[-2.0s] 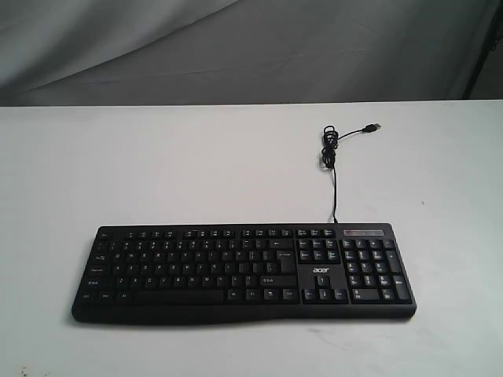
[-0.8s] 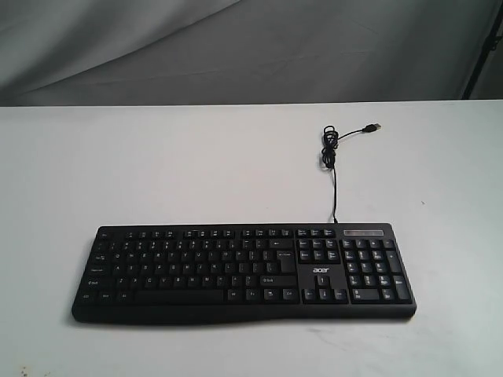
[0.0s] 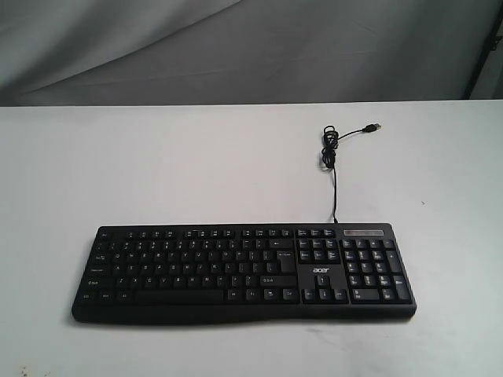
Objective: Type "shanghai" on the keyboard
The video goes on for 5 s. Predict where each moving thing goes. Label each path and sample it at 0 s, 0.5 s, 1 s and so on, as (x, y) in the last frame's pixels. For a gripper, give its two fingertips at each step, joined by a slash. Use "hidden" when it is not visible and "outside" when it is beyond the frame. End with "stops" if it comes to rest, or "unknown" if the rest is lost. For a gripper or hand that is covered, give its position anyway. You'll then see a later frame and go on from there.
robot's right gripper: outside outside (325, 48)/(325, 48) (125, 229)/(125, 229) (116, 259)/(116, 259) (119, 266)/(119, 266) (122, 270)/(122, 270) (124, 242)/(124, 242) (182, 248)/(182, 248) (179, 265)/(179, 265) (180, 262)/(180, 262)

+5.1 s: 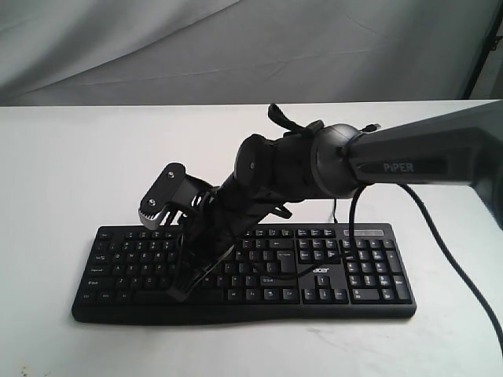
robot's right gripper: (180, 262)/(180, 262) (149, 233)/(149, 233) (107, 259)/(107, 259) (108, 265)/(108, 265) (108, 265)/(108, 265) (111, 269)/(111, 269) (116, 221)/(116, 221) (187, 259)/(187, 259) (186, 275)/(186, 275) (186, 277)/(186, 277) (180, 274)/(180, 274)

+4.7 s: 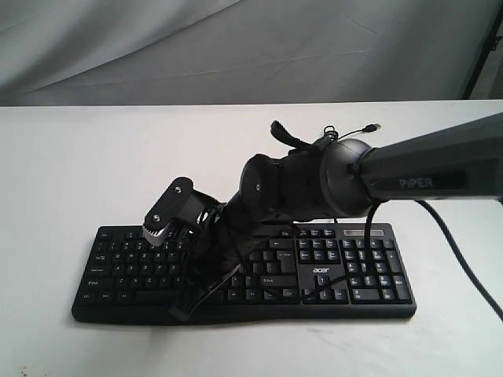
robot's right gripper: (187, 280)/(187, 280) (162, 256)/(162, 256) (167, 266)/(167, 266) (168, 265)/(168, 265) (180, 259)/(180, 259) (180, 259)/(180, 259) (181, 262)/(181, 262) (182, 267)/(182, 267) (154, 230)/(154, 230) (108, 258)/(108, 258) (111, 266)/(111, 266)

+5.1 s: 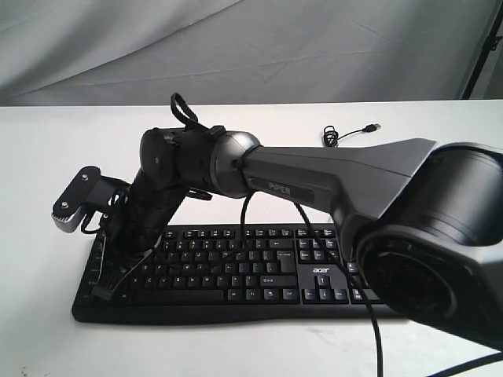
robot's right gripper: (112, 267)/(112, 267) (130, 220)/(130, 220) (199, 245)/(199, 245) (207, 252)/(207, 252) (207, 255)/(207, 255) (206, 120)/(206, 120) outside stops

